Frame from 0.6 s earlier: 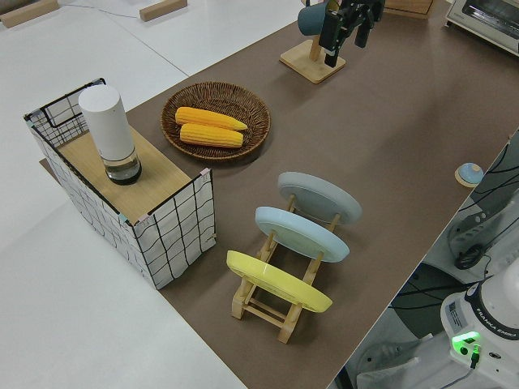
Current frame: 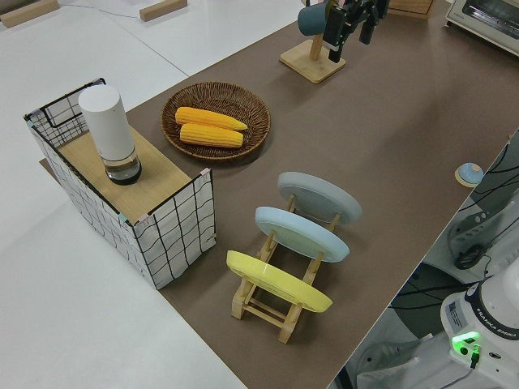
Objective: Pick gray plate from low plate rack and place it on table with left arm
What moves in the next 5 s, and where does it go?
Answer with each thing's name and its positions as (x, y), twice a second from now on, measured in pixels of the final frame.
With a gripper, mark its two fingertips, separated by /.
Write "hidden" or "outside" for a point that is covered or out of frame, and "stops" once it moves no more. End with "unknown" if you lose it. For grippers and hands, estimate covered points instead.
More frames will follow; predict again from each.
black robot gripper: (334, 61)/(364, 43) (336, 62)/(366, 44) (338, 63)/(368, 45) (338, 75)/(368, 55) (334, 109)/(363, 84) (319, 146)/(345, 120) (308, 176)/(331, 150) (309, 184)/(327, 164) (311, 193)/(323, 178) (312, 195)/(321, 185) (314, 190)/(319, 183)

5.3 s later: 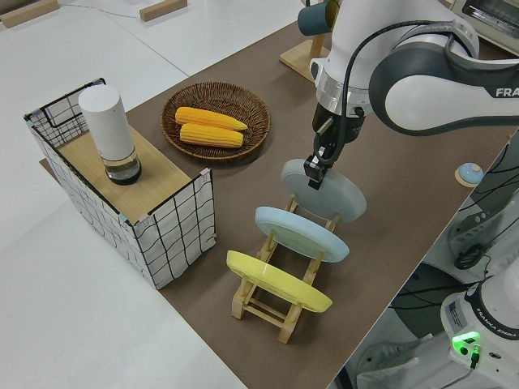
gray plate: (324, 191) (336, 171) (347, 156) (357, 144) (368, 133) (369, 140) (366, 149) (363, 156) (359, 162) stops
black robot gripper: (315, 187)/(319, 182) (326, 164)/(330, 159) (335, 149)/(339, 144) (342, 138)/(346, 132) (348, 126)/(353, 121) (348, 134)/(353, 128) (340, 144)/(352, 134) (330, 152)/(351, 135) (321, 160)/(351, 137) (312, 139)/(345, 116) (303, 108)/(336, 88)

